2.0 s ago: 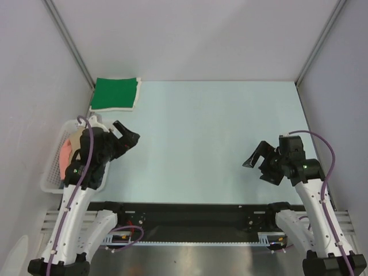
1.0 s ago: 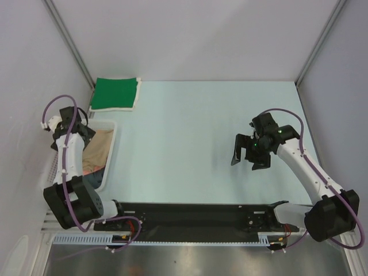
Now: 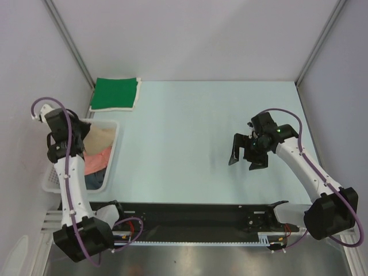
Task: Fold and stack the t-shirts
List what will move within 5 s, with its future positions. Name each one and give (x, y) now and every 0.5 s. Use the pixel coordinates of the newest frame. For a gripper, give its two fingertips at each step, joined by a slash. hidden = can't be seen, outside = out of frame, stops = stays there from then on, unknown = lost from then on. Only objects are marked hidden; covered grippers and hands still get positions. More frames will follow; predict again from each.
tan t-shirt: (95, 138) (138, 144) (189, 161) (210, 168) (210, 168) (201, 143) (160, 107) (188, 141) (193, 146) stops
robot's left gripper: (85, 124)/(85, 124) (146, 102)/(148, 101) (171, 146)/(185, 146) (189, 154)/(204, 153) (202, 152)/(205, 152) (196, 130)/(196, 130) (97, 76)/(97, 76) (198, 131)/(207, 137) (166, 121)/(178, 121) (158, 137)/(168, 137) (152, 138)/(161, 139)
robot's right gripper: (230, 164)/(249, 169) (229, 163)/(248, 167) (231, 164)/(249, 168) (219, 151)/(234, 156) (219, 144)/(230, 148) (212, 123)/(212, 123) (195, 62)/(195, 62) (247, 119)/(249, 121) (225, 139)/(239, 144) (219, 162)/(227, 167) (220, 165)/(226, 170)

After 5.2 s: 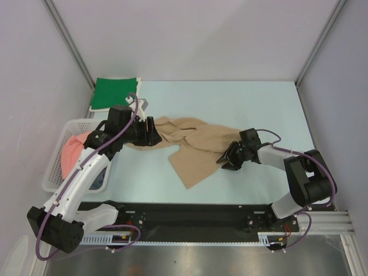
tan t-shirt: (193, 146) (199, 146) (207, 147) (207, 147) (207, 147) (207, 147) (207, 147) (206, 147) stops
robot's left gripper: (151, 138)/(161, 139) (148, 149)/(153, 149) (134, 160)/(145, 157) (137, 142)/(151, 138) (156, 139)/(167, 137) (148, 143)/(158, 141) (145, 142)/(154, 140) (144, 142)/(153, 140) (143, 149)/(154, 146) (141, 146)/(151, 142) (145, 134)/(151, 133)
robot's right gripper: (218, 162)/(222, 166) (254, 157)/(254, 157) (246, 150)/(257, 154) (236, 168)/(246, 173) (213, 147)/(223, 151) (191, 141)/(195, 142) (192, 151)/(193, 151) (186, 161)/(188, 162) (194, 180)/(197, 182) (205, 178)/(212, 179) (230, 156)/(238, 161)

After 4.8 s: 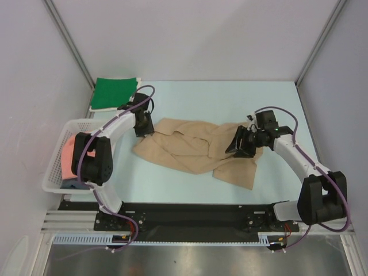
tan t-shirt: (205, 150) (205, 150) (205, 150) (205, 150) (205, 150) (205, 150) (205, 149) (206, 148) (210, 127) (216, 119) (224, 149)
robot's left gripper: (145, 136)/(151, 135) (144, 137)/(151, 136) (147, 139)/(149, 138) (145, 140)/(149, 139) (145, 136)/(145, 136) (145, 136)/(145, 136) (146, 135)/(146, 135) (144, 133)/(144, 133) (134, 108)/(134, 108) (100, 80)/(100, 80) (75, 80)/(75, 80)
robot's right gripper: (226, 152)/(233, 156) (233, 158)/(241, 163) (235, 157)/(242, 162) (238, 165)/(246, 171) (244, 173)/(253, 179) (246, 183)/(253, 188) (248, 184)/(253, 188) (252, 178)/(252, 178) (275, 104)/(275, 104) (365, 74)/(365, 74) outside

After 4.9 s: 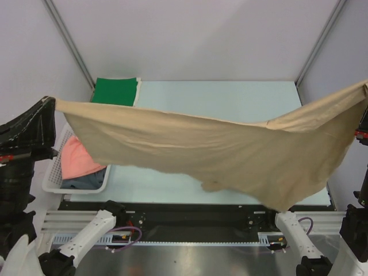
tan t-shirt: (225, 146) (219, 155) (216, 149) (217, 149) (217, 155) (217, 158) (217, 159) (216, 152) (216, 147) (225, 109) (217, 125)
robot's left gripper: (54, 92)/(54, 92) (150, 70)/(150, 70) (162, 94)/(162, 94) (162, 98)/(162, 98) (159, 102)/(159, 102) (152, 120)/(152, 120) (149, 122)/(149, 122) (158, 90)/(158, 90) (164, 87)/(164, 87) (145, 51)/(145, 51) (71, 49)/(71, 49)
robot's right gripper: outside (292, 55)/(292, 55) (265, 87)/(265, 87) (269, 91)/(269, 91) (273, 115)/(273, 115) (271, 145)/(271, 145) (270, 146)/(270, 146) (277, 100)/(277, 100) (273, 88)/(273, 88) (306, 49)/(306, 49) (352, 62)/(352, 62)

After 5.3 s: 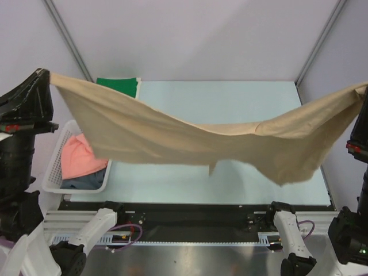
tan t-shirt: (212, 135) (211, 141) (211, 147) (208, 141) (208, 142) (207, 144) (207, 146) (206, 149) stops
robot's left gripper: (46, 64)/(46, 64) (98, 61)/(98, 61) (155, 92)/(155, 92) (157, 90)/(157, 90) (156, 93)/(156, 93) (149, 92)/(149, 92) (148, 101)/(148, 101) (148, 104)/(148, 104) (140, 108)/(149, 108) (152, 112)/(161, 110) (157, 112)/(164, 109)
robot's right gripper: outside (326, 51)/(326, 51) (265, 95)/(265, 95) (265, 88)/(265, 88) (266, 93)/(266, 93) (264, 116)/(264, 116) (263, 125)/(263, 125) (263, 132)/(263, 132) (261, 142)/(262, 144) (259, 131)/(270, 141) (256, 118)/(262, 130)

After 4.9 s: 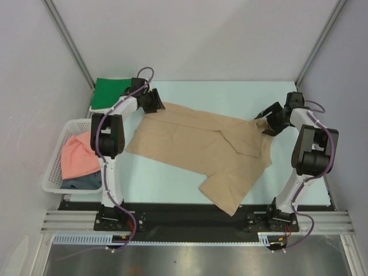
robot's left gripper: (157, 111)/(164, 108) (159, 111)/(165, 108) (158, 111)/(164, 107) (157, 110)/(165, 107) (188, 132)/(194, 131) (197, 138)/(203, 137) (200, 135)/(207, 134) (212, 138)/(218, 135) (230, 135)/(235, 132) (237, 134)/(240, 132) (236, 138)/(241, 135)
robot's right gripper: (256, 119)/(263, 132) (262, 118)/(264, 125) (266, 126)/(266, 126) (270, 117)/(281, 125) (239, 145)/(247, 145) (233, 148)/(240, 148) (239, 143)/(239, 143) (244, 128)/(248, 128) (249, 130)/(262, 136) (252, 147)/(254, 150) (251, 147)/(254, 150)

